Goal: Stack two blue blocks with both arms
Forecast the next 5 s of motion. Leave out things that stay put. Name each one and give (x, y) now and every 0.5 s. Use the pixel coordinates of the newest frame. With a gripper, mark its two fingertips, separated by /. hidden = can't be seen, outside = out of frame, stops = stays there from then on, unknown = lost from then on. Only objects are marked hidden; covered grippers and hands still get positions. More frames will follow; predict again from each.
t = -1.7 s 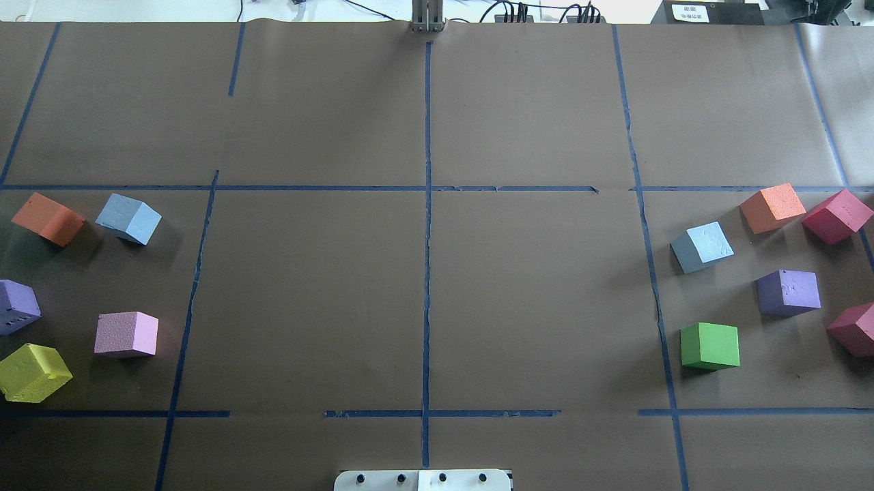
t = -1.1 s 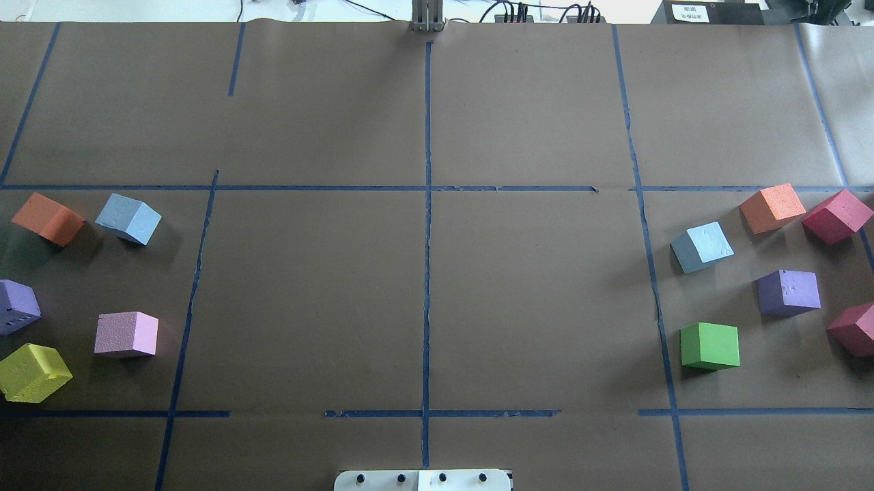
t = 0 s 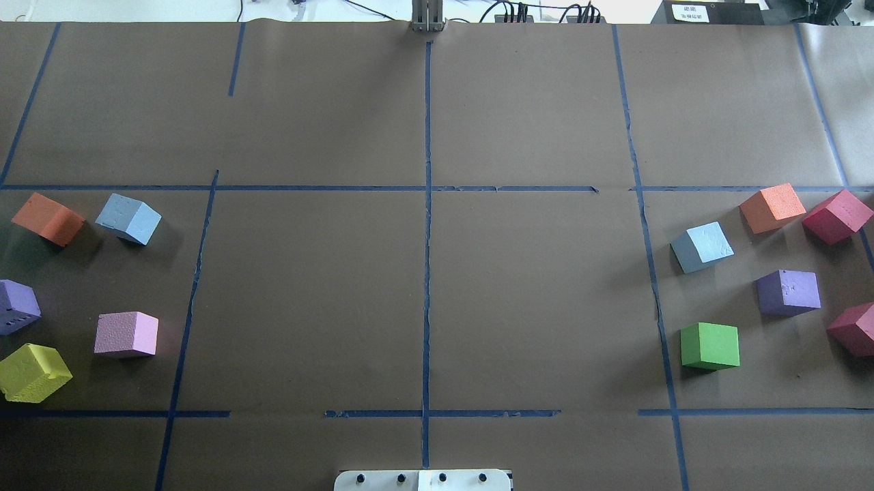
light blue block: (702, 247) (702, 247) (702, 247) (702, 247) (702, 247) (702, 247) (702, 247) (702, 247) (702, 233) (606, 225) (465, 231)
robot's right gripper: outside outside (832, 153)/outside (718, 181)/(768, 181) (689, 212)/(738, 208) (682, 233)/(730, 227) (679, 247)/(727, 241) (678, 253)/(721, 247) (685, 236)/(713, 233) (597, 216)/(627, 213) (450, 228)/(480, 229)

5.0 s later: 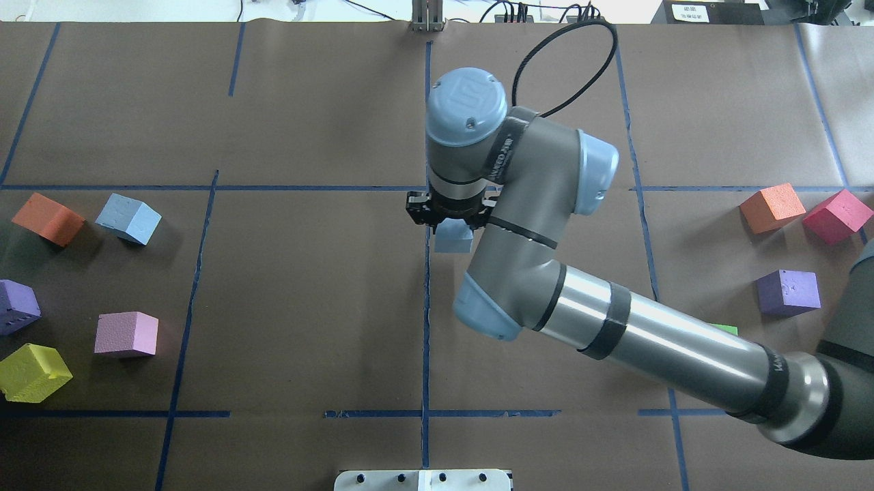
light blue block: (453, 232) (434, 244) (420, 253) stops
robot's left gripper: outside outside outside outside outside outside outside (26, 161)/(72, 180) (71, 191)/(115, 207) (85, 202)/(128, 218) (95, 205)/(137, 221)
robot's right gripper: (443, 229)/(473, 231) (408, 248)/(438, 251) (408, 252)/(437, 255) (401, 251)/(444, 255) (392, 247)/(442, 252) (381, 223)/(441, 230) (451, 170)/(519, 174) (603, 104)/(670, 98) (732, 82)/(796, 67) (779, 80)/(841, 64) (790, 85)/(851, 68)

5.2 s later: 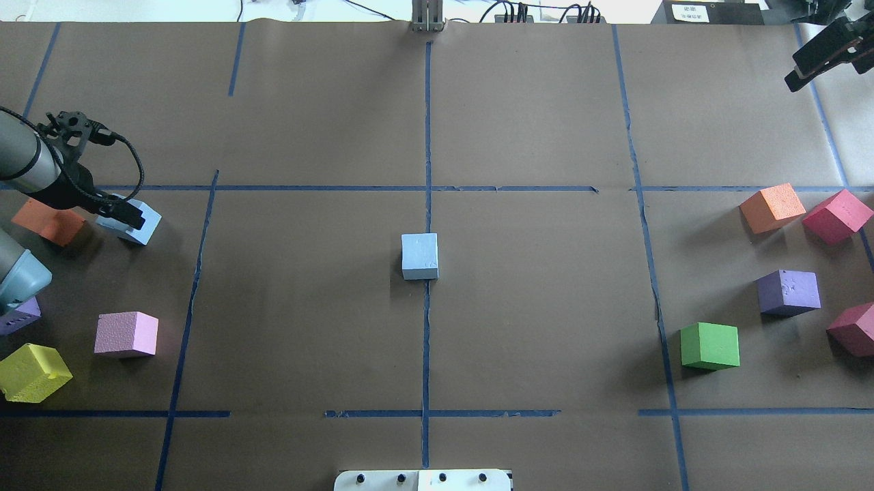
light blue block: (128, 218) (130, 218) (142, 208) (177, 176) (237, 179) (311, 200) (373, 220) (407, 233) (412, 236) stops
robot's left gripper: (99, 210)/(141, 225) (110, 215)/(148, 228) (121, 211)/(148, 220) (150, 173)/(183, 180) (228, 175)/(265, 176) (302, 198)/(339, 198) (357, 221)/(393, 220) (393, 234)/(427, 233) (398, 236)/(432, 234) stops
robot's right gripper: (791, 86)/(852, 69) (791, 86)/(853, 69) (800, 95)/(861, 80) outside outside outside outside stops

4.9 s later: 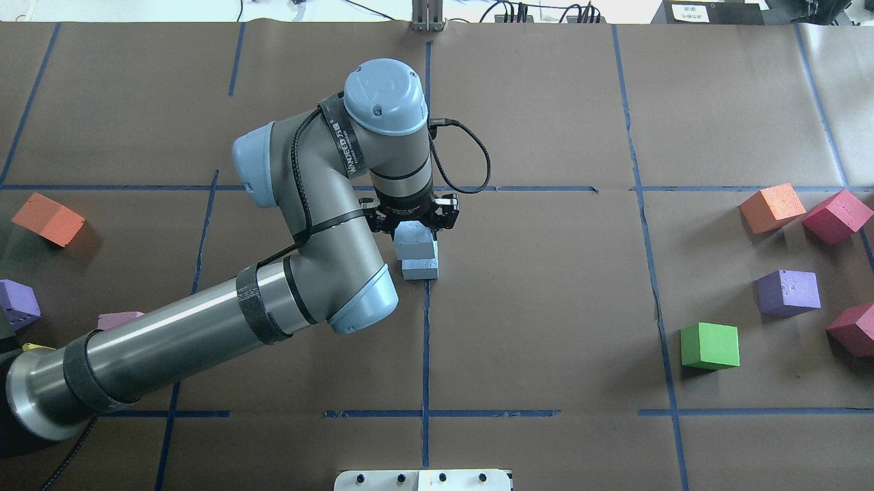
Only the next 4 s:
robot's left gripper: (398, 238)/(432, 237) (389, 235)/(443, 234) (385, 226)/(442, 224) (296, 199)/(360, 199) (96, 145)/(161, 158) outside outside outside outside

